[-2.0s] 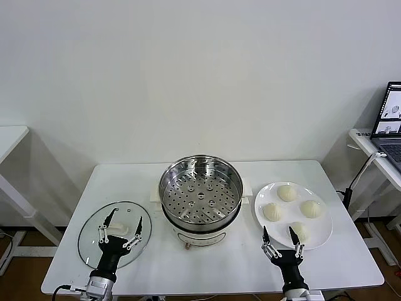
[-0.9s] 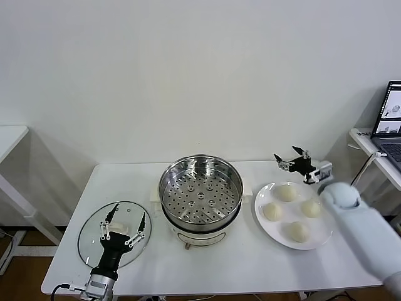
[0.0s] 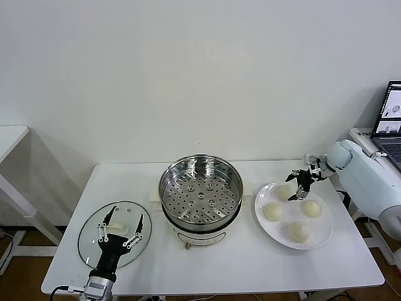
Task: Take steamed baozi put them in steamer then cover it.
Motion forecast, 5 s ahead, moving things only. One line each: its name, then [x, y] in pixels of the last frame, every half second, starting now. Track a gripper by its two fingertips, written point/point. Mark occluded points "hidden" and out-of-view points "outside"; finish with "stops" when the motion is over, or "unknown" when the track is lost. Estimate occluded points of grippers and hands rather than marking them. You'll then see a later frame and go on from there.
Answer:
white baozi: [287, 193] [286, 193] [285, 188] [256, 160] [228, 162] [202, 173] [197, 178] stops
robot's left gripper: [114, 208]/[142, 216] [113, 208]/[141, 216] [112, 208]/[140, 216] [112, 207]/[140, 214] [110, 206]/[139, 214] [108, 206]/[137, 213] stops
robot's right gripper: [291, 184]/[293, 203] [290, 185]/[293, 203] [288, 181]/[293, 196] [247, 147]/[258, 161] [207, 159]/[225, 166] [196, 172]/[214, 176] [191, 177]/[211, 180] [199, 164]/[221, 173] [259, 164]/[273, 183] [276, 192]/[285, 211] [274, 202]/[281, 221]

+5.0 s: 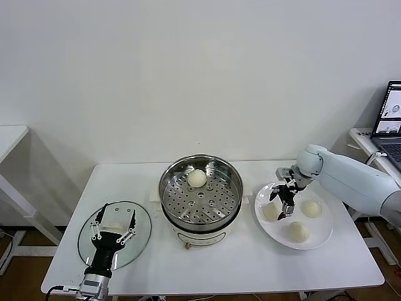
white baozi: [273, 211] [271, 208] [262, 182] [227, 165] [190, 188] [180, 200] stops
robot's right gripper: [274, 202]/[281, 221] [273, 202]/[278, 217] [266, 170]/[274, 185] [220, 161]/[231, 176] [189, 183]/[198, 198] [179, 193]/[189, 208] [182, 186]/[194, 205] [251, 174]/[266, 193] [294, 204]/[309, 225] [298, 218]/[311, 239] [298, 225]/[308, 243]

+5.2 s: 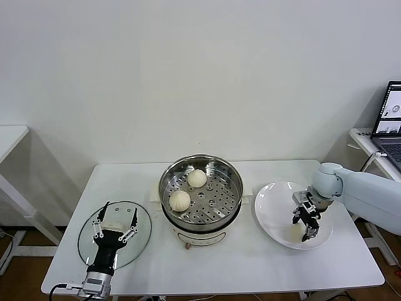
white baozi: [298, 231] [276, 201] [236, 179] [214, 199] [208, 209] stops
white baozi: hidden hidden [311, 209] [311, 209] [311, 209] [311, 209] [311, 209] [311, 209] [311, 209] [310, 204] [297, 186]
robot's right gripper: [297, 225]/[306, 241] [277, 187]/[288, 202] [222, 173]/[242, 181] [206, 202]/[227, 200] [200, 214]/[223, 208] [204, 193]/[230, 192] [271, 157]/[288, 175] [308, 182]/[318, 201] [313, 198]/[321, 217] [312, 202]/[318, 218] [298, 175]/[305, 190]

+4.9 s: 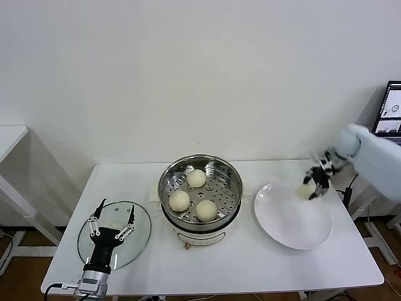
white baozi: [306, 191] [259, 169] [231, 175] [222, 185] [221, 188] stops
robot's left gripper: [103, 201]/[133, 207] [105, 200]/[134, 207] [105, 200]/[134, 207] [105, 201]/[134, 207] [103, 200]/[133, 207] [99, 197]/[128, 205] [97, 204]/[118, 217] [89, 213]/[102, 227] [98, 223]/[106, 237] [106, 221]/[113, 234] [109, 215]/[116, 227]
robot's right gripper: [306, 183]/[312, 199] [256, 158]/[265, 173] [228, 169]/[237, 184] [223, 179]/[232, 193] [219, 179]/[231, 197] [210, 167]/[221, 188] [213, 115]/[204, 139] [273, 119]/[250, 129] [304, 153]/[280, 156] [309, 170]/[284, 171] [310, 177]/[286, 178]

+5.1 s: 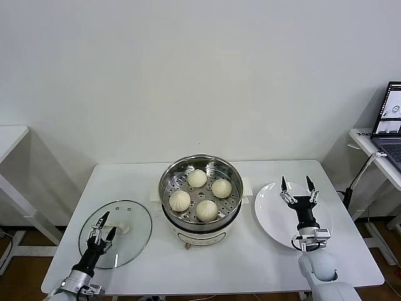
glass lid with white handle: [115, 235] [116, 233] [116, 231] [115, 228] [104, 198] [122, 170] [175, 176] [196, 185] [199, 188] stops
robot's left gripper: [109, 213]/[117, 226] [111, 210]/[118, 223] [112, 207]/[119, 220] [115, 206]/[118, 213] [101, 193]/[102, 195] [108, 139]/[110, 141] [176, 152]/[177, 155] [197, 162]/[198, 165] [202, 165]/[202, 168] stops
robot's right gripper: [310, 178]/[286, 179] [310, 179]/[285, 180] [310, 182]/[286, 182] [309, 179]/[285, 179] [305, 178]/[280, 178] [303, 178]/[279, 178] [308, 184]/[284, 183] [311, 187]/[287, 186] stops

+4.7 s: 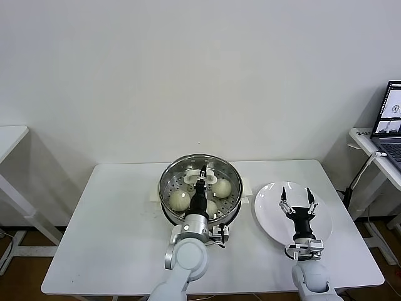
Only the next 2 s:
robot's left gripper: [205, 166]/[205, 169] [204, 167]/[204, 170] [203, 165]/[204, 172] [205, 161]/[207, 179] [184, 159]/[193, 178]

